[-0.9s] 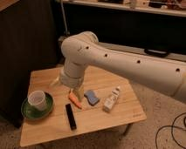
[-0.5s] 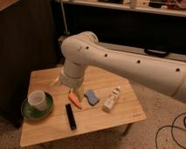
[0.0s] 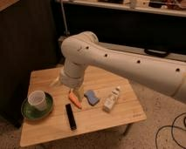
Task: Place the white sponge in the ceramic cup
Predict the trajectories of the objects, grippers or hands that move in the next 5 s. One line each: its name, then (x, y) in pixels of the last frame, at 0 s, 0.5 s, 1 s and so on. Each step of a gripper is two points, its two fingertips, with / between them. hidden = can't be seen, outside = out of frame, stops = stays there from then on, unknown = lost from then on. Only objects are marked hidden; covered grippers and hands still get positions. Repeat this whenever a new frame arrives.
robot's right gripper: (77, 102)/(52, 91) (77, 102)/(52, 91) (77, 102)/(52, 91) (92, 92)/(67, 85) (103, 85)/(79, 80) (94, 78)/(73, 84) (96, 76)/(78, 84) (96, 85)/(80, 92) (94, 86)/(79, 93) (92, 87)/(78, 94) (94, 91)/(80, 99)

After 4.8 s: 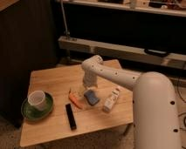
blue sponge: (92, 98) (91, 97) (90, 97) (77, 89) (60, 79) (33, 86) (24, 96) (30, 97) (35, 95) stops
robot's right gripper: (93, 89)/(79, 97) (93, 94)/(82, 100) (87, 93)/(85, 95) (77, 85)/(76, 86) (50, 77)/(48, 77) (20, 84)/(19, 85) (15, 97)/(14, 98) (24, 93)/(23, 93) (30, 90)/(23, 94) (37, 87)/(19, 99) (39, 86)/(20, 99)

